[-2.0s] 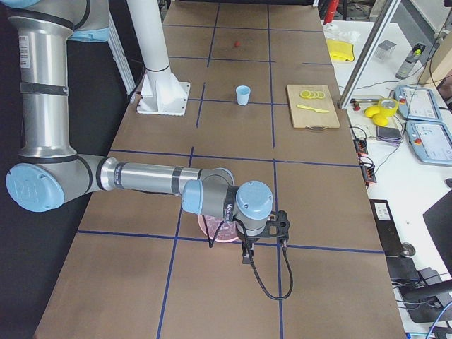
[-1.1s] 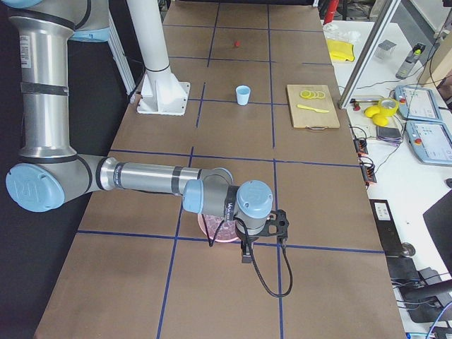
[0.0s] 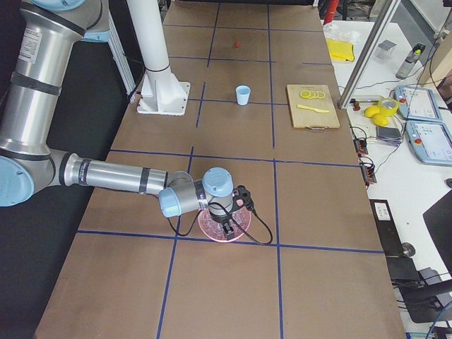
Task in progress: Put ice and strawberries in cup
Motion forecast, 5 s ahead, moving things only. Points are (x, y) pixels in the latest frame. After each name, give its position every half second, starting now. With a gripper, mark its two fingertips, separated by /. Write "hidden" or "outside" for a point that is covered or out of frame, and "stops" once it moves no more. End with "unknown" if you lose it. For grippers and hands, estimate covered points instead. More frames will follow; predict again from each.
clear ice cube: (230, 230) (230, 230) (230, 230) (230, 230) (230, 230) (230, 230) (230, 228) (232, 223) (238, 197) (246, 159) (245, 125)
right gripper: (229, 239)/(232, 236) (228, 236)/(232, 233) (227, 234)/(232, 230) (227, 233)/(232, 229) (227, 233)/(232, 229) (227, 232)/(232, 229) (228, 230)/(233, 226) (229, 225)/(235, 222) (235, 199)/(240, 196) (243, 159)/(249, 158) (243, 126)/(248, 125)

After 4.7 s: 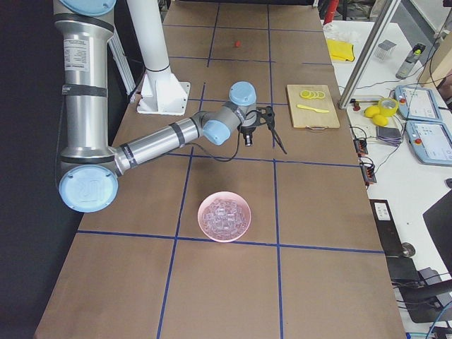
clear ice cube: (249, 145) (243, 114) (238, 84) (241, 87) hidden hidden hidden hidden hidden hidden hidden
right gripper: (246, 145)/(251, 145) (241, 115)/(246, 114) (236, 84)/(240, 84) (239, 86)/(243, 86) (243, 98)/(246, 98) (246, 111)/(250, 111) (250, 125)/(253, 124) (240, 162)/(242, 160) (230, 191)/(231, 189) (222, 211)/(223, 208) (221, 217)/(223, 213)

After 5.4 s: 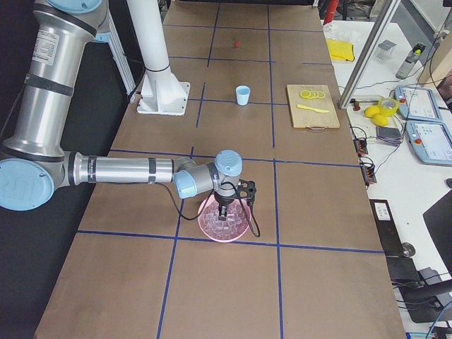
clear ice cube: (222, 218) (222, 218) (222, 218) (222, 217) (226, 206) (235, 170) (245, 134) hidden hidden hidden (238, 89)
right gripper: (222, 220)/(223, 216) (222, 220)/(224, 216) (222, 220)/(224, 216) (221, 219)/(224, 216) (224, 207)/(228, 204) (233, 170)/(238, 169) (242, 134)/(248, 134) (240, 101)/(245, 102) (237, 89)/(241, 90) stops

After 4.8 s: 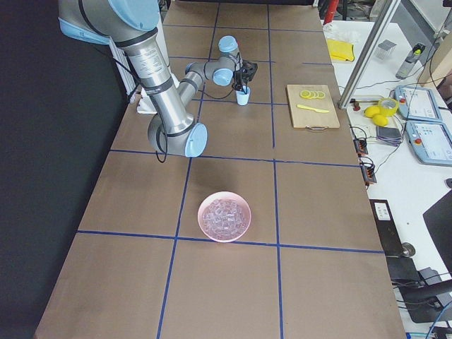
clear ice cube: (229, 226) (229, 226) (229, 226) (229, 226) (229, 226) (229, 226) (229, 226) (229, 226) (229, 224) (234, 196) (239, 167)
right gripper: (234, 88)/(239, 90) (242, 96)/(247, 97) (245, 116)/(249, 116) (237, 165)/(240, 163) (230, 212)/(231, 209) (230, 225)/(231, 221) (230, 232)/(232, 228) (228, 229)/(232, 227) (227, 224)/(232, 224) (232, 196)/(237, 195) (236, 167)/(242, 167)

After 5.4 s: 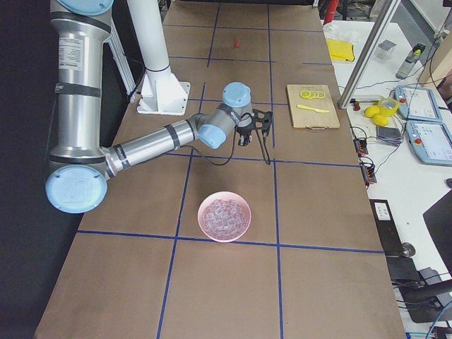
clear ice cube: (243, 145) (240, 118) (236, 91) (236, 85) (236, 87) (237, 88) hidden hidden hidden hidden hidden
right gripper: (240, 145)/(246, 145) (237, 118)/(242, 119) (234, 91)/(238, 92) (233, 84)/(238, 86) (233, 86)/(238, 87) (238, 89)/(243, 90) (250, 94)/(254, 95) (252, 114)/(256, 114) (251, 139)/(254, 138) (250, 164)/(252, 162) (251, 165)/(252, 163)
left gripper: outside outside outside outside outside outside (248, 20)/(248, 18) (245, 27)/(245, 25) (242, 36)/(242, 33) (239, 46)/(239, 42) (239, 47)/(239, 43)

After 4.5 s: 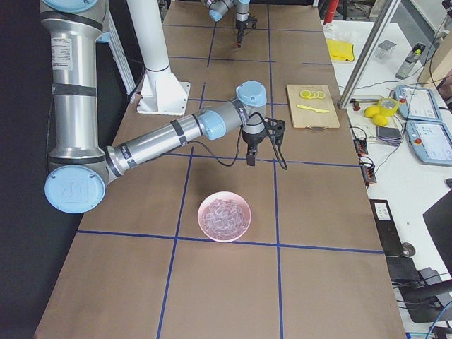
red strawberry: (237, 44) (237, 44) (237, 44) (236, 48) (237, 71) hidden hidden hidden hidden hidden hidden
left gripper: (239, 47)/(239, 43) (239, 47)/(239, 43) (238, 46)/(238, 43) (238, 49)/(238, 46) (241, 74)/(241, 71) (243, 78)/(243, 75) (245, 82)/(245, 79) (246, 82)/(246, 79) (247, 82)/(247, 79) (249, 73)/(249, 71) (252, 59)/(252, 56)

